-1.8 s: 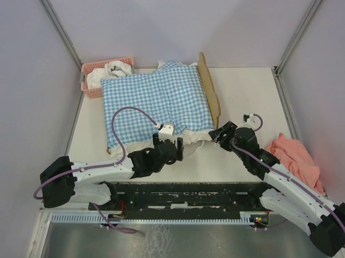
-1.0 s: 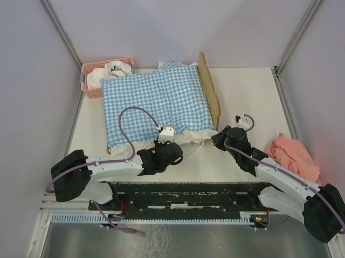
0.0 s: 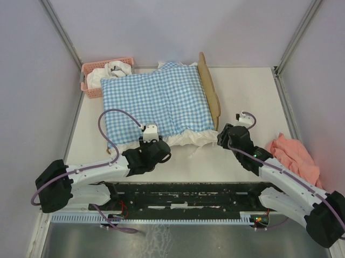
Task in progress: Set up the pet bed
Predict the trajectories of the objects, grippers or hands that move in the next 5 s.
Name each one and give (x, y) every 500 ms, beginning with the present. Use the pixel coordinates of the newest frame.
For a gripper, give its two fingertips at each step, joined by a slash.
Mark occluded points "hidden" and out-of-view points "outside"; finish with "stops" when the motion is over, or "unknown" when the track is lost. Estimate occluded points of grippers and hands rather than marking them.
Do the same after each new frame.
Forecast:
wooden pet bed frame: (165, 106) (165, 106) (165, 107) (167, 107) (168, 107) (180, 108) (194, 108) (198, 108) (201, 109) stops
blue gingham mattress with white frill: (157, 108) (157, 108) (158, 108) (159, 108) (160, 109) (172, 111) (186, 112) (190, 112) (192, 112) stops
robot's left gripper: (150, 147)/(159, 146) (129, 136)/(140, 132) (108, 129)/(120, 123) (97, 129)/(109, 119) (110, 134)/(119, 125) (126, 139)/(133, 132) (152, 145)/(160, 140) (142, 134)/(155, 131) (112, 112)/(122, 107) (119, 101)/(122, 98) (129, 103)/(131, 101)
robot's right gripper: (219, 135)/(225, 137) (220, 127)/(231, 129) (215, 130)/(227, 130) (216, 129)/(229, 129) (228, 131)/(242, 133) (231, 133)/(243, 138) (230, 135)/(239, 143) (228, 139)/(237, 148) (224, 143)/(232, 151) (220, 144)/(227, 150) (218, 145)/(226, 151)

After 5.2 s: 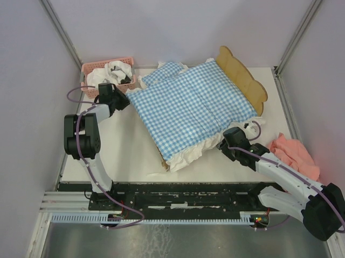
wooden pet bed frame: (201, 109) (201, 109) (203, 108) (206, 108) (210, 108) (213, 107) (213, 104) (213, 103) (213, 103) (216, 105) (220, 108)
blue gingham mattress with white frill: (192, 112) (192, 112) (195, 112) (199, 113) (203, 113) (206, 112) (208, 109) (208, 108) (208, 108) (212, 110) (217, 113)
robot's left gripper: (130, 102)/(132, 100) (134, 112)/(136, 109) (126, 108)/(128, 103) (131, 105)/(133, 100) (135, 111)/(136, 107) (146, 121)/(148, 118) (147, 130)/(152, 124) (130, 114)/(136, 108) (144, 114)/(148, 110) (157, 130)/(161, 126) (166, 142)/(170, 139)
robot's right gripper: (218, 145)/(225, 151) (224, 143)/(231, 148) (225, 139)/(232, 145) (222, 144)/(229, 150) (227, 143)/(234, 148) (244, 141)/(252, 146) (252, 122)/(260, 127) (252, 118)/(261, 123) (240, 117)/(248, 122) (230, 135)/(235, 141) (249, 137)/(255, 144)

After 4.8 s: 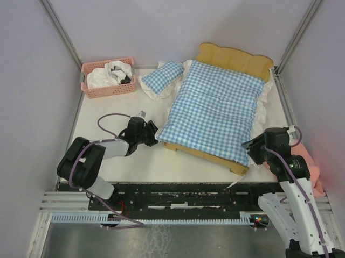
blue gingham mattress with white frill: (215, 111) (220, 116) (220, 116) (220, 114) (220, 112) (220, 111) stops
robot's left gripper: (163, 139)/(167, 136) (168, 145)/(172, 143) (159, 135)/(167, 132) (162, 132)/(171, 130) (168, 136)/(175, 135) (168, 148)/(174, 147) (167, 147)/(174, 146) (158, 122)/(166, 118) (173, 109)/(181, 104) (184, 102)/(192, 97) (189, 101)/(191, 100)
robot's right gripper: (243, 144)/(248, 151) (247, 113)/(259, 120) (243, 79)/(258, 85) (265, 59)/(281, 68) (257, 57)/(267, 65) (247, 56)/(256, 61) (244, 72)/(253, 81) (257, 107)/(263, 121) (258, 141)/(263, 156) (252, 144)/(259, 159) (250, 145)/(258, 159)

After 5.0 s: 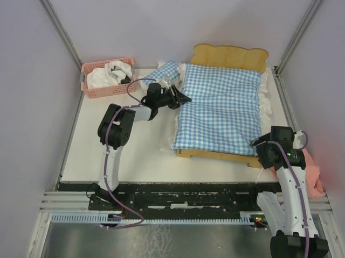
wooden pet bed frame: (223, 105) (225, 106) (225, 105) (224, 104) (224, 103) (222, 98) stops
robot's left gripper: (188, 103)/(192, 101) (190, 99)/(190, 99) (183, 102)/(184, 102) (188, 97)/(190, 97) (177, 99)/(185, 96) (168, 78)/(177, 77) (172, 62)/(181, 63) (174, 55)/(181, 57) (169, 81)/(174, 80) (173, 120)/(178, 115) (186, 119)/(189, 114)
robot's right gripper: (251, 145)/(258, 159) (248, 148)/(256, 161) (247, 151)/(253, 161) (248, 151)/(252, 160) (249, 152)/(252, 159) (250, 143)/(254, 150) (251, 139)/(264, 153) (248, 139)/(262, 152) (229, 139)/(235, 153) (233, 139)/(241, 152) (238, 138)/(247, 151)

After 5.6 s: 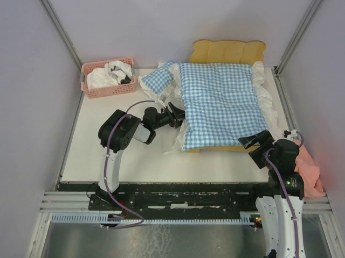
wooden pet bed frame: (225, 99) (229, 100) (232, 101) stops
blue gingham mattress with white frill: (224, 105) (226, 107) (225, 109) (225, 109) (227, 110) (228, 110) (229, 110) (229, 110) (229, 110) (229, 110) (232, 110)
robot's left gripper: (190, 120)/(192, 115) (194, 125)/(195, 121) (199, 133)/(202, 129) (181, 123)/(188, 121) (173, 114)/(182, 113) (172, 86)/(181, 86) (173, 67)/(181, 70) (170, 97)/(177, 98) (178, 113)/(186, 108) (192, 123)/(198, 117) (199, 121)/(202, 115)
robot's right gripper: (240, 139)/(249, 151) (240, 139)/(249, 153) (245, 114)/(257, 124) (240, 119)/(254, 128) (249, 124)/(264, 134) (241, 138)/(251, 143) (241, 127)/(252, 133) (232, 101)/(244, 107) (234, 115)/(247, 126) (236, 116)/(249, 127) (236, 117)/(250, 128)

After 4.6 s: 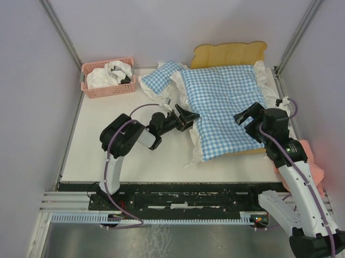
wooden pet bed frame: (232, 101) (236, 100) (239, 100) stops
blue gingham mattress with white frill: (230, 110) (234, 110) (237, 110) stops
salmon pink cloth: (300, 169) (303, 168) (306, 168) stops
robot's left gripper: (195, 122)/(200, 116) (200, 121)/(202, 114) (203, 121)/(205, 114) (204, 123)/(207, 116) (204, 124)/(207, 116) stops
robot's right gripper: (236, 116)/(249, 127) (236, 118)/(249, 129) (234, 130)/(248, 140) (244, 133)/(255, 147) (253, 145)/(258, 154) (268, 145)/(272, 155) (265, 145)/(268, 153) (264, 143)/(266, 152) (278, 143)/(281, 153) (276, 147)/(279, 157) (270, 145)/(271, 154)

